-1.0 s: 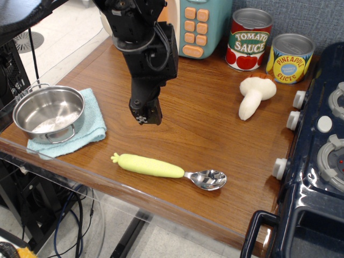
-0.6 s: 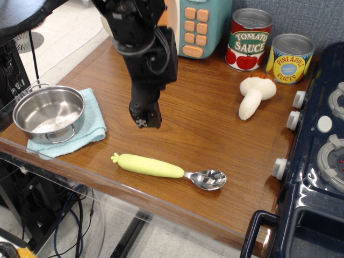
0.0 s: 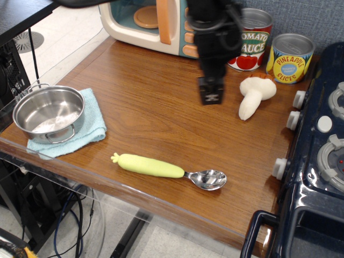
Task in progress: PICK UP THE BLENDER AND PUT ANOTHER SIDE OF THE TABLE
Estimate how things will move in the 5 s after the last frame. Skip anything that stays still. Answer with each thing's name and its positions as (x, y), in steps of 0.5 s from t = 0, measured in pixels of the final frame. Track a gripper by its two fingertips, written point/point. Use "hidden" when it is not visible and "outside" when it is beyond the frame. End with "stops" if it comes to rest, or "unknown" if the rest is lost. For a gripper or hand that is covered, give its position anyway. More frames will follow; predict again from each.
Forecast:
white plush mushroom with brown cap: (256, 95) (256, 95) (256, 95) (256, 96) (256, 96) (222, 71) (188, 45) (126, 41) (85, 46) (88, 58) (90, 65)
black robot gripper: (212, 104)/(207, 101) (256, 86)/(245, 85) (262, 92)/(250, 91) (259, 99)/(247, 95) (259, 101)/(247, 93) (221, 71)/(210, 66) (183, 42)/(174, 39) (121, 39)/(112, 36) (80, 44)/(71, 41) (82, 56)/(74, 53) (87, 64)/(73, 58)

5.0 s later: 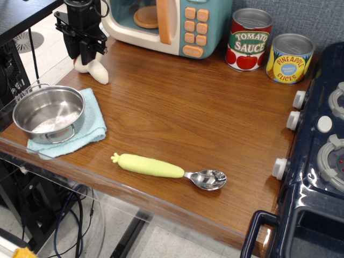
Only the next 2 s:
black robot gripper: (87, 64)/(73, 58) (86, 52)/(67, 42) (85, 40)/(61, 25) (84, 34)/(58, 18) (84, 34)/(58, 18)

